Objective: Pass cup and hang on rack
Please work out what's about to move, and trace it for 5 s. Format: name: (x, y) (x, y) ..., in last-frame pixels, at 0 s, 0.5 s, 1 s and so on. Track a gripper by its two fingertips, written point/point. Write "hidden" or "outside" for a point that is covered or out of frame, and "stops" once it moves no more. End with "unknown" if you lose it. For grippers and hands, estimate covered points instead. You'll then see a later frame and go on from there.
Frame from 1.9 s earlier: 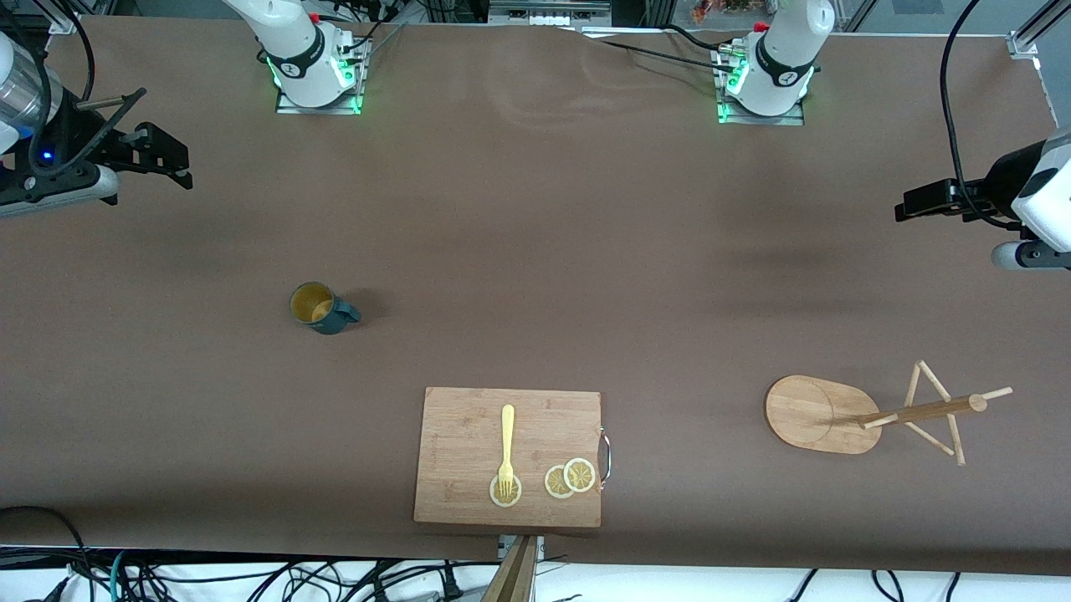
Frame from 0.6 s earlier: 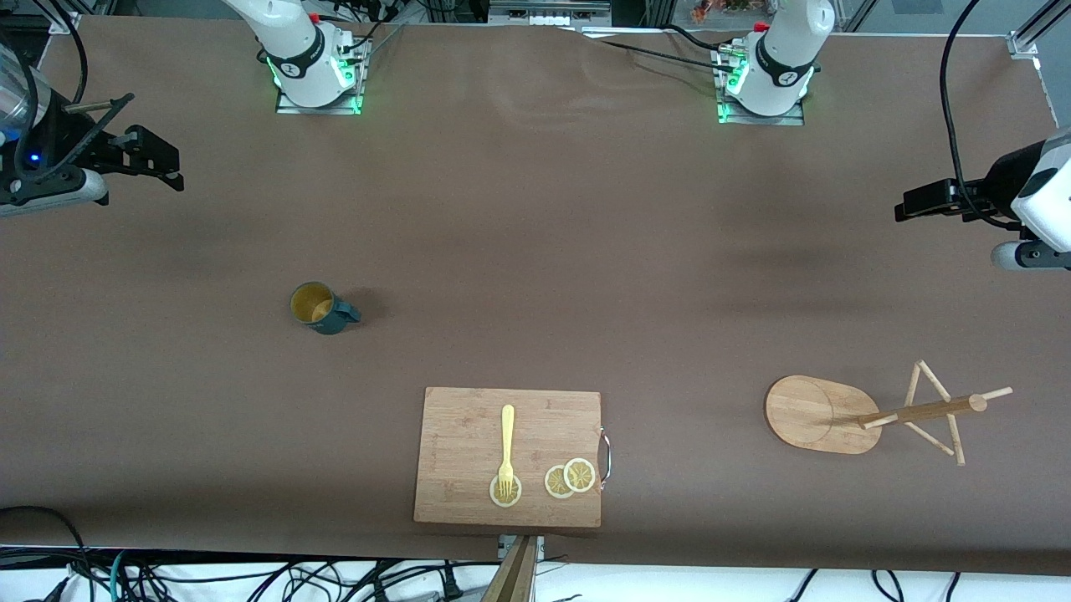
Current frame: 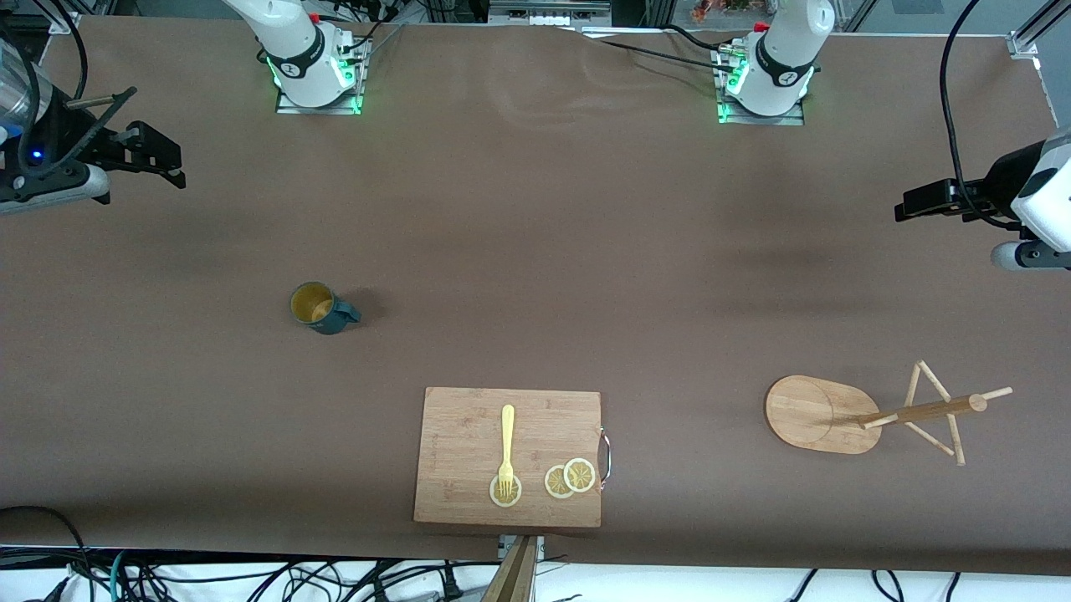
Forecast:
teal mug with yellow interior: (321, 309) (321, 309) (321, 309) (321, 309) (322, 309) (323, 309) (325, 309) (327, 309) (332, 304) (369, 305) (418, 297)
robot's right gripper: (111, 198)/(180, 183) (119, 203)/(185, 186) (113, 203)/(179, 187) (142, 215)/(204, 198) (202, 284)/(255, 272) (248, 311)/(294, 304) (267, 306)/(310, 300) (284, 303)/(308, 300) (298, 302)/(300, 302) (319, 307)/(321, 306) (388, 298)/(390, 298)

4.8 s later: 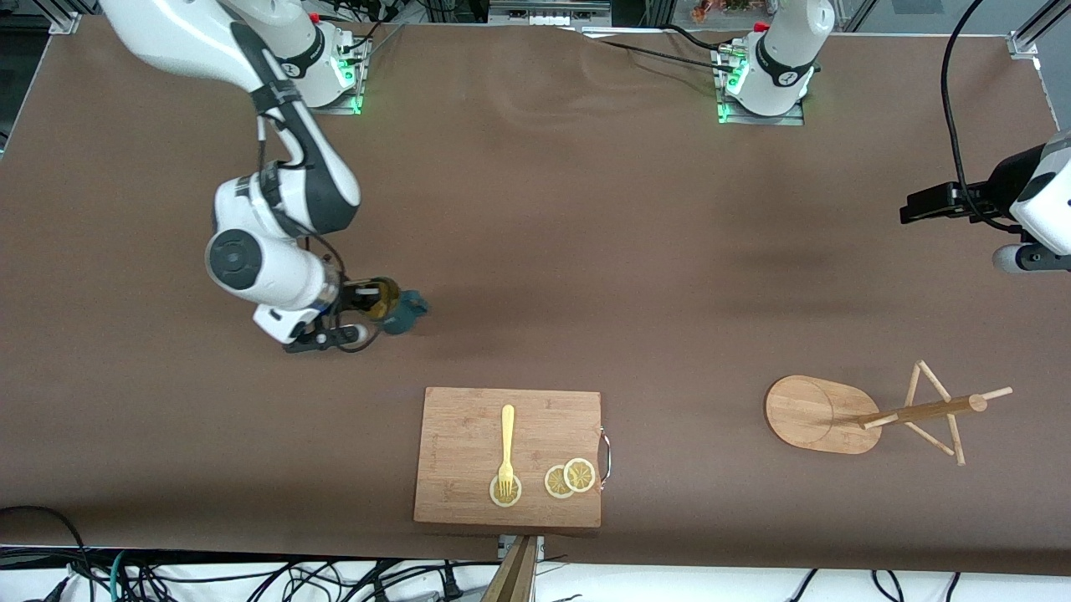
teal mug with yellow interior: (395, 306) (471, 277) (547, 248) (611, 226) stops
robot's left gripper: (903, 215)/(966, 215) (900, 217)/(964, 217) (895, 220)/(959, 220) (893, 220)/(957, 220) (892, 214)/(956, 215) (872, 200)/(930, 217) (824, 185)/(858, 228) (769, 208)/(781, 258) (730, 229)/(734, 277) (673, 242)/(676, 287) (662, 237)/(661, 279)
robot's right gripper: (361, 305)/(363, 305) (464, 284)/(466, 284) (552, 242)/(553, 242) (587, 219)/(589, 219) (584, 222)/(595, 222) (582, 223)/(613, 224) (506, 237)/(557, 247) (359, 249)/(417, 257) (181, 234)/(244, 229) (147, 239)/(213, 230) (163, 230)/(230, 219)

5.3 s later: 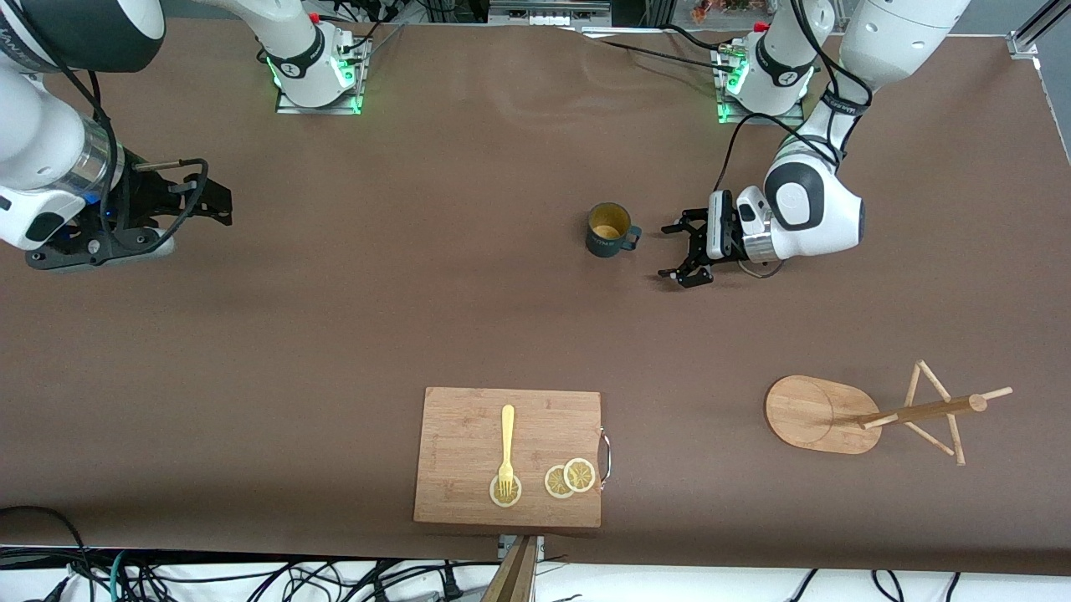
teal mug with yellow interior: (611, 229) (611, 229) (611, 229) (611, 229) (610, 232) (609, 234) (639, 253) (735, 267) (836, 278) (863, 304) (890, 325)
robot's left gripper: (662, 234)/(659, 274) (652, 231)/(651, 270) (633, 227)/(632, 266) (629, 227)/(628, 262) (624, 241)/(625, 250) (626, 243)/(627, 252) (651, 251)/(654, 260) (749, 252)/(751, 259) (844, 253)/(841, 257) (861, 282)/(854, 284) (889, 298)/(880, 301)
robot's right gripper: (159, 229)/(226, 218) (150, 233)/(216, 221) (138, 227)/(203, 216) stops

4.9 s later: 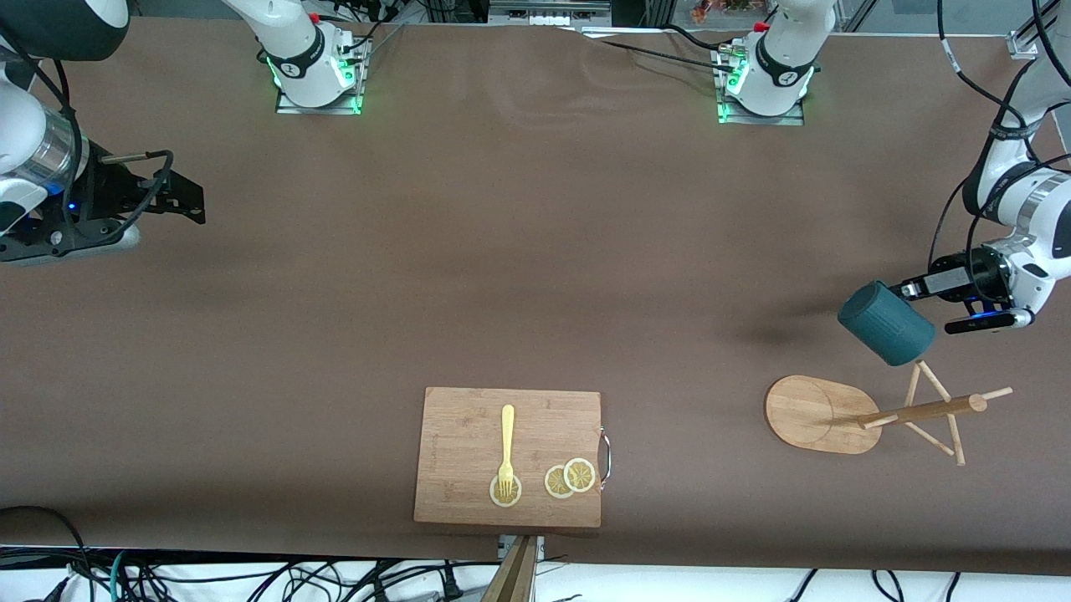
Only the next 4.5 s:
teal mug with yellow interior: (887, 323) (909, 336) (914, 348) (914, 356) (911, 369) stops
robot's left gripper: (884, 296)/(875, 299) (906, 309)/(896, 311) (906, 323)/(896, 325) (905, 330)/(894, 332) (910, 326)/(880, 334) (906, 287)/(867, 299) (894, 245)/(869, 256) (910, 230)/(909, 236) (876, 237)/(916, 247) (921, 255)/(985, 266)

